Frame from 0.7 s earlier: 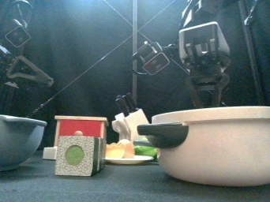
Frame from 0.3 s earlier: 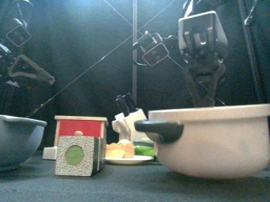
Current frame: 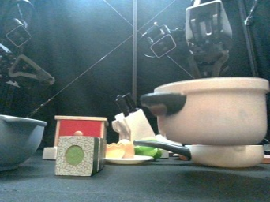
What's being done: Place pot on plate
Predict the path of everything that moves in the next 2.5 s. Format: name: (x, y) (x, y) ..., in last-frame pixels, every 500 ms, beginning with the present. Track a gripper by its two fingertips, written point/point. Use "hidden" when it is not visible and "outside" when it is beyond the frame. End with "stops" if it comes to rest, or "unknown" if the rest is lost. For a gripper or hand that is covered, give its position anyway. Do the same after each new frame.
cream pot with gray handles: (212, 111) (221, 112) (229, 117) (229, 131) (226, 138) (228, 146)
left gripper: (54, 80)/(51, 84) (54, 81)/(52, 84) (56, 77)/(54, 81) (67, 58)/(65, 62) (82, 49)/(80, 53) (94, 53)/(92, 56)
right gripper: (206, 93)/(212, 93) (226, 100)/(231, 100) (243, 110)/(246, 110) (244, 124)/(248, 124) (240, 129)/(246, 131) (239, 133)/(249, 137)

